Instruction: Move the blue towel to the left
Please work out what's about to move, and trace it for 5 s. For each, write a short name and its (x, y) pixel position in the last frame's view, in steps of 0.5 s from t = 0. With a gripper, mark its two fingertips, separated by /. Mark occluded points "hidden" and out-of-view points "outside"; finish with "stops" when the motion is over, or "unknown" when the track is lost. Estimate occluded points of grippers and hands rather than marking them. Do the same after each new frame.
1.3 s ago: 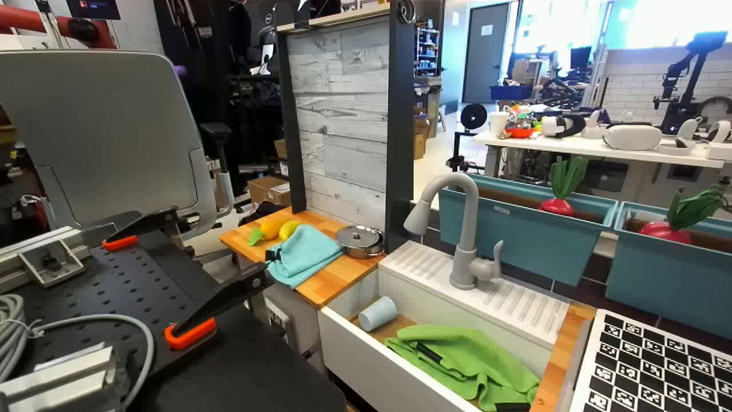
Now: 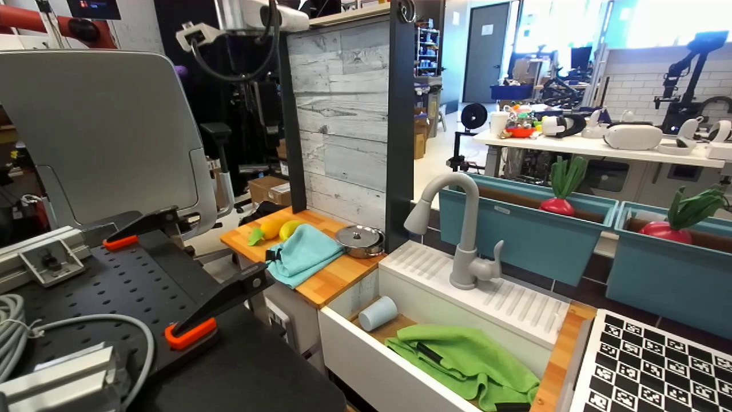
blue towel: (302, 254) (302, 254) (302, 254) (301, 254) (299, 250) (297, 245) (300, 240) (301, 234) (300, 230) stops
yellow toy fruit: (291, 231) (291, 231) (291, 231) (290, 231) (289, 229) (287, 225) (285, 221) (283, 217) stops
gripper: (272, 146)/(263, 135) (290, 208)/(284, 190) (299, 242)/(299, 220) (302, 267)/(305, 243) (304, 267)/(307, 246) (300, 256)/(301, 240) (306, 250)/(304, 235) (309, 242)/(304, 229) (308, 237)/(303, 225) (313, 232)/(309, 219) (312, 213)/(304, 201)

